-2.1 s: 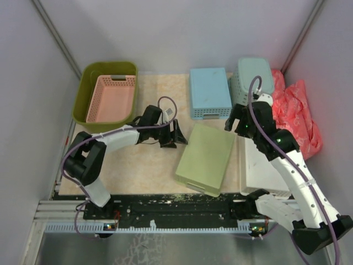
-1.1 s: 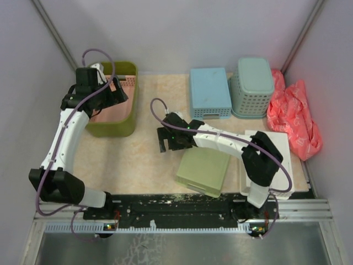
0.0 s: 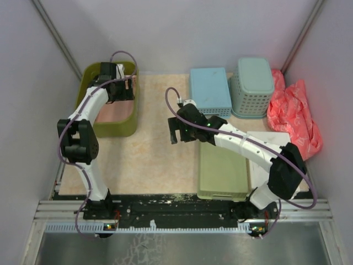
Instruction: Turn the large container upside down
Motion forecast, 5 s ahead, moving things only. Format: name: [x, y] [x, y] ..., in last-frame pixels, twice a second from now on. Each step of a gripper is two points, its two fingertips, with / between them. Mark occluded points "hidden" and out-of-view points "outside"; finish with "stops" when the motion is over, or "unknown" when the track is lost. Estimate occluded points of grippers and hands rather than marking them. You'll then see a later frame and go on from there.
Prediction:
pink perforated basket: [113, 100] [114, 99] [111, 98] [109, 98] [110, 98] [111, 97] [111, 96] [114, 84] [120, 61] [176, 83] [175, 108]
robot's left gripper: [120, 100]/[134, 99] [127, 98]/[135, 97] [130, 95]/[131, 95] [125, 89]/[125, 89] [117, 105]/[131, 105] [122, 109]/[133, 110] [128, 108]/[131, 108] [123, 90]/[123, 90] [119, 66]/[119, 66] [165, 94]/[165, 94] [166, 110]/[166, 110]
robot's right gripper: [172, 139]/[191, 135] [170, 137]/[189, 133] [170, 137]/[189, 133] [170, 137]/[189, 133] [170, 137]/[188, 133] [169, 138]/[188, 134] [169, 138]/[188, 134] [169, 138]/[188, 134] [175, 131]/[194, 126] [227, 98]/[248, 103] [230, 109]/[251, 115]

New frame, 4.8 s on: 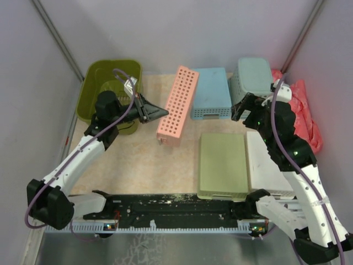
large olive-green tub: [111, 97] [111, 97] [111, 97] [111, 97] [110, 96] [109, 96] [109, 96] [109, 96] [109, 96] [119, 99] [133, 104]
pink perforated basket: [178, 106] [168, 112] [167, 117] [165, 115] [164, 123] [164, 126] [164, 109] [164, 93] [164, 90] stops
robot's left gripper: [168, 112]/[168, 112] [162, 112]/[162, 112] [158, 116]/[158, 116] [148, 117]/[152, 113] [141, 122]/[149, 117] [122, 99]/[136, 95] [109, 103]/[126, 97] [109, 107]/[128, 103] [126, 108]/[138, 107] [128, 103]/[128, 103] [127, 103]/[127, 103]
robot's right gripper: [233, 106]/[253, 112] [228, 110]/[248, 116] [225, 111]/[245, 117] [221, 111]/[240, 116] [191, 126]/[209, 127] [158, 155]/[175, 151] [147, 131]/[163, 135] [155, 111]/[171, 116] [181, 121]/[199, 123] [200, 127]/[220, 130] [205, 123]/[226, 125]

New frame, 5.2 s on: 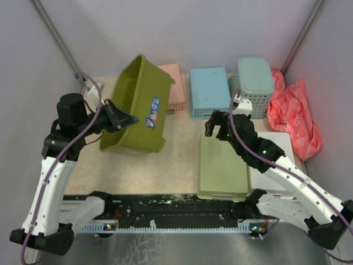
large olive-green tub: [138, 106] [163, 139] [166, 143] [159, 136] [157, 134] [155, 133] [153, 133] [156, 159] [157, 165] [157, 165] [144, 159]
robot's left gripper: [138, 119]/[138, 119] [150, 142]/[150, 142] [149, 147]/[149, 147] [141, 140]/[141, 140] [138, 140]/[138, 140] [137, 139]/[137, 138] [126, 129]/[130, 126] [124, 151]/[131, 144] [108, 117]/[118, 111] [106, 114]/[118, 110] [105, 109]/[116, 105]
robot's right gripper: [207, 123]/[228, 125] [207, 123]/[228, 125] [205, 124]/[226, 126] [185, 131]/[200, 131] [163, 162]/[172, 155] [153, 180]/[160, 170] [133, 173]/[141, 162] [113, 156]/[118, 143] [135, 139]/[150, 129] [191, 176]/[207, 166] [157, 178]/[169, 168]

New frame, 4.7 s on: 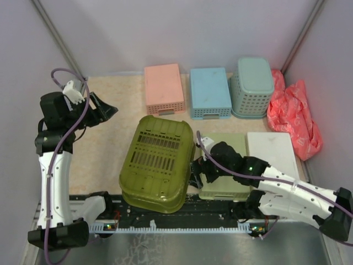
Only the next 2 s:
large olive-green tub: [157, 165] [136, 155] [115, 146] stops
robot's left gripper: [106, 113]/[117, 109] [101, 101]/[112, 96] [101, 99]/[114, 94] [136, 101]/[151, 101] [129, 101]/[146, 103]
robot's right gripper: [188, 182]/[201, 172] [134, 158]/[146, 148] [135, 138]/[150, 132] [221, 107]/[242, 112] [237, 106]/[260, 113]

